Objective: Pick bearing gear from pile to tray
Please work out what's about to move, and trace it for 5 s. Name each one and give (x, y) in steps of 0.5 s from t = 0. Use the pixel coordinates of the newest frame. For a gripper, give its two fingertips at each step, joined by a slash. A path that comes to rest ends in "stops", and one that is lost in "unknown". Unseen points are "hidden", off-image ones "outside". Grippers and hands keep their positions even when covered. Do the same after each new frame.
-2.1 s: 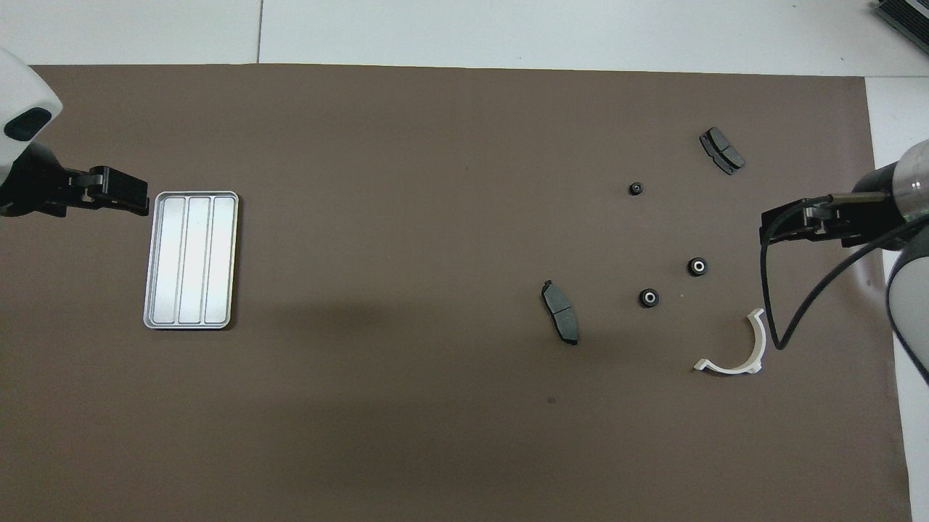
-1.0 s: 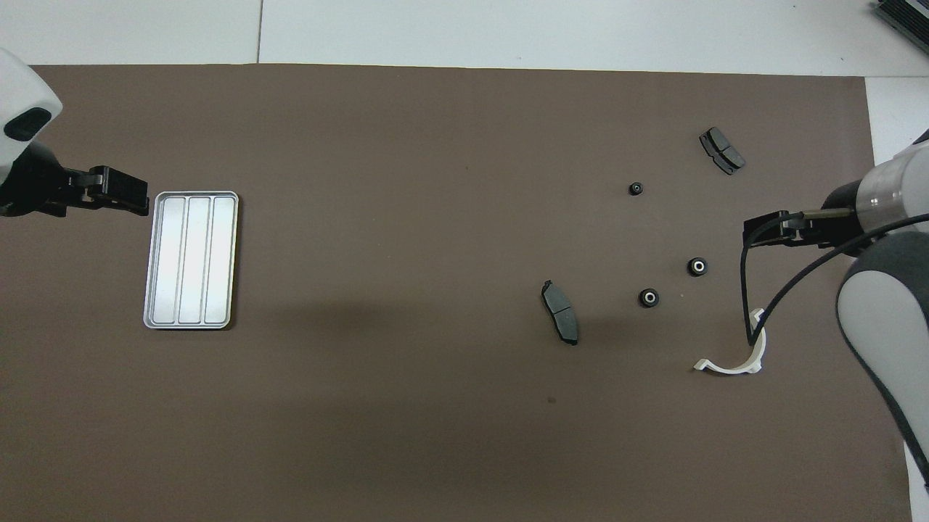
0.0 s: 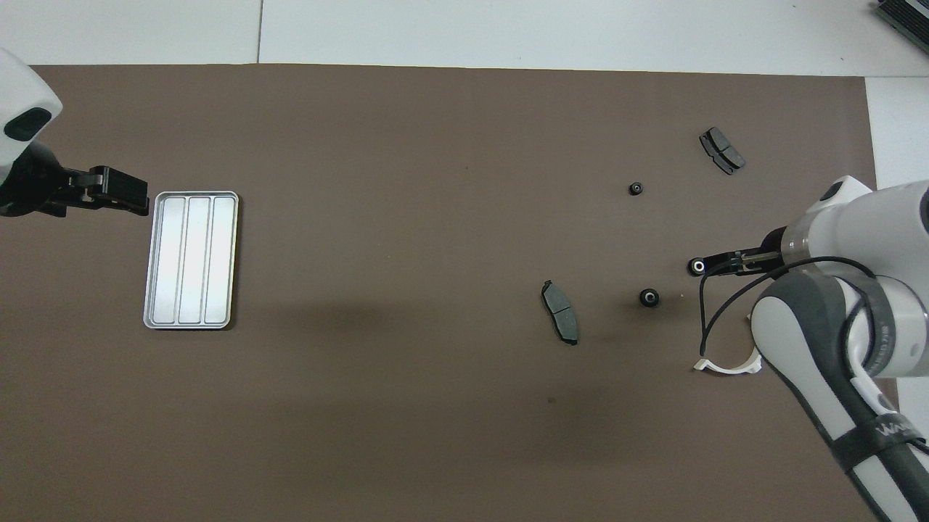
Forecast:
black bearing gear with silver centre: (697, 267) (697, 267) hidden hidden (690, 258) (682, 246) hidden hidden hidden hidden hidden
robot's left gripper: (138, 205)/(59, 207) (138, 205)/(59, 207) (138, 205)/(59, 207) (138, 205)/(59, 207) (138, 205)/(59, 207) (138, 205)/(59, 207) (138, 205)/(59, 207) (138, 205)/(59, 207) (140, 203)/(60, 205) (216, 211)/(138, 209) (312, 202)/(243, 204)
robot's right gripper: (751, 262)/(698, 268) (735, 257)/(685, 263) (728, 263)/(683, 268) (721, 266)/(685, 270) (708, 262)/(690, 265) (657, 239)/(638, 241) (561, 242)/(542, 241) (490, 235)/(471, 233) (459, 239)/(441, 236) (453, 254)/(425, 252) (492, 238)/(442, 231)

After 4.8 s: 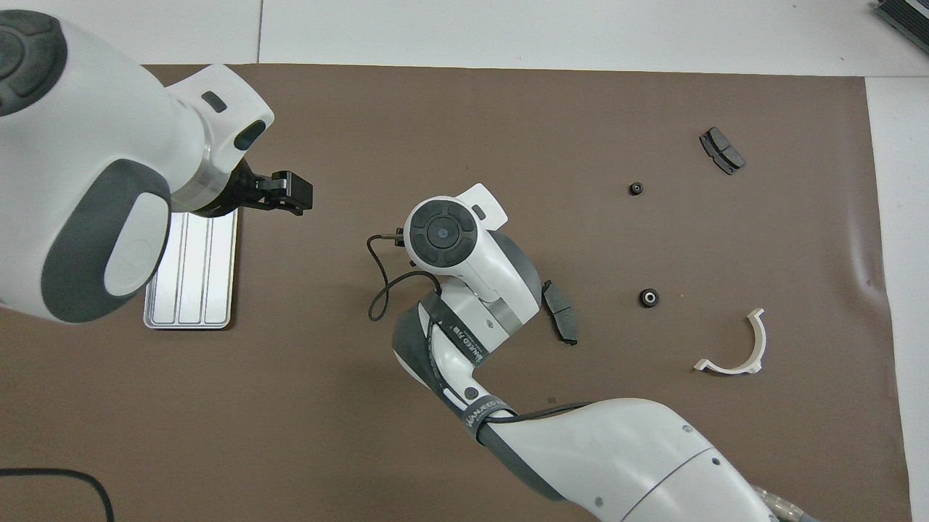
black bearing gear with silver centre: hidden (434, 252) (434, 252) (434, 252) hidden hidden hidden hidden hidden hidden (209, 217)
robot's left gripper: (284, 206)/(212, 207) (354, 198)/(289, 202) (433, 205)/(374, 208) (449, 209)/(400, 212) (453, 237)/(410, 238) (455, 246)/(416, 247) (455, 247)/(419, 248) (446, 248)/(423, 248) (437, 242)/(418, 242) (328, 190)/(308, 191) (213, 214)/(193, 212)
robot's right gripper: (468, 250)/(419, 244) (568, 234)/(516, 229) (648, 260)/(595, 260) (675, 276)/(624, 279) (674, 289)/(626, 292) (668, 296)/(631, 298) (662, 293)/(635, 295) (656, 290)/(639, 292) (625, 271)/(607, 272) (574, 257)/(556, 257) (499, 238)/(481, 235)

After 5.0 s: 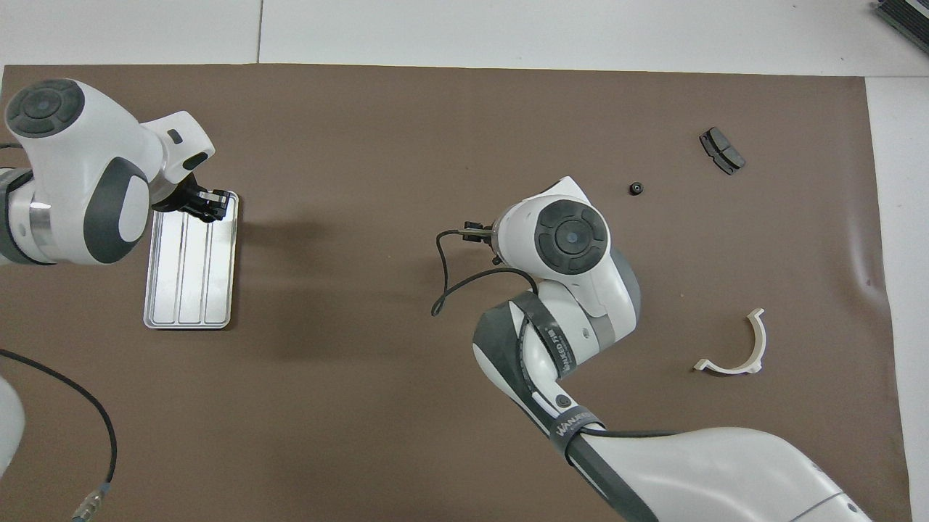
black bearing gear with silver centre: (209, 216) (201, 233) (198, 241) hidden hidden (199, 242) stops
robot's left gripper: (215, 213)/(195, 210) (202, 235)/(182, 232) (214, 234)/(171, 228) (291, 207)/(248, 205) (399, 221)/(359, 223) (447, 229)/(408, 230) (457, 244)/(421, 244) (456, 255)/(424, 254) (453, 257)/(427, 256) (448, 256)/(430, 256) (373, 219)/(354, 219)
robot's right gripper: (502, 238)/(484, 235) (452, 254)/(434, 251) (471, 249)/(425, 241) (551, 198)/(501, 192) (628, 175)/(579, 174) (659, 184)/(611, 183) (654, 189)/(615, 188) (641, 190)/(628, 189) (639, 183)/(627, 183) (616, 175)/(603, 175) (547, 198)/(534, 197)

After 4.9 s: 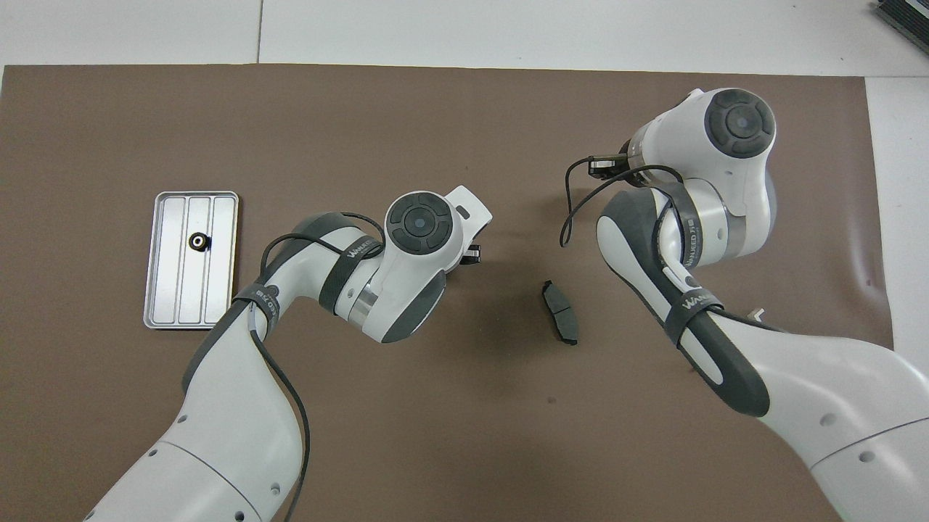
robot's left gripper: (405, 228)/(386, 229) (230, 212)/(209, 209) (183, 251)/(164, 246) (194, 269)/(171, 262) (223, 248)/(173, 235) (370, 239)/(321, 237) (456, 239)/(409, 241) (474, 249)/(434, 252) (480, 252)/(444, 255) (477, 257)/(446, 260) (471, 261)/(449, 263)
robot's right gripper: (564, 192)/(551, 191) (482, 237)/(469, 236) (471, 255)/(456, 256) (495, 241)/(444, 242) (612, 185)/(554, 176) (741, 185)/(674, 176) (840, 217)/(766, 207) (867, 224)/(788, 214) (866, 243)/(787, 236) (860, 237)/(782, 231) (858, 236)/(779, 231)

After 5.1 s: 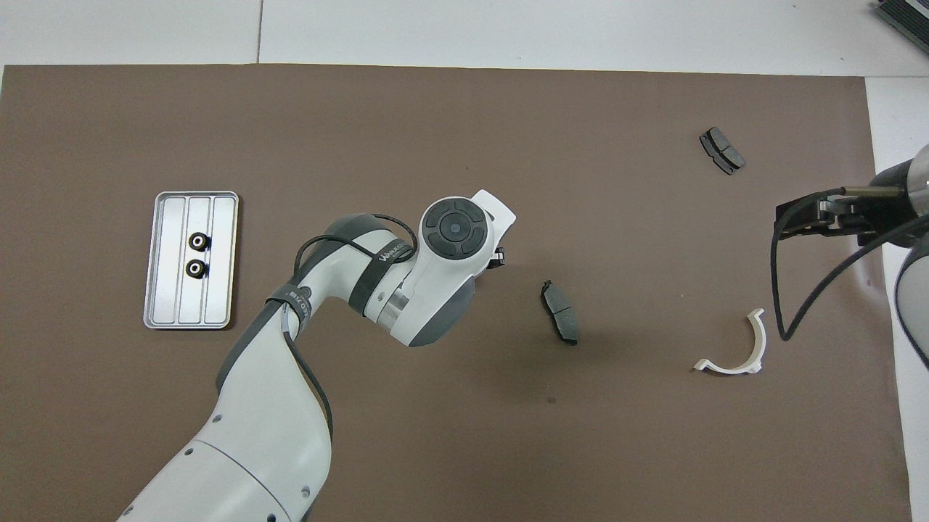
robot's left gripper: (470, 261)/(450, 263) (463, 258)/(453, 259) (388, 214)/(376, 216) (251, 223)/(239, 222) (179, 249)/(168, 246) (165, 273)/(154, 270) (178, 272)/(135, 256) (150, 215)/(91, 200) (140, 203)/(69, 190) (136, 198)/(58, 186) (125, 198)/(47, 187)
robot's right gripper: (858, 236)/(779, 231) (858, 236)/(779, 231) (858, 236)/(779, 231) (858, 236)/(779, 231) (858, 236)/(779, 231) (858, 236)/(779, 231) (858, 236)/(779, 231) (858, 222)/(779, 217) (853, 230)/(775, 225) (847, 233)/(769, 230) (836, 234)/(759, 230)

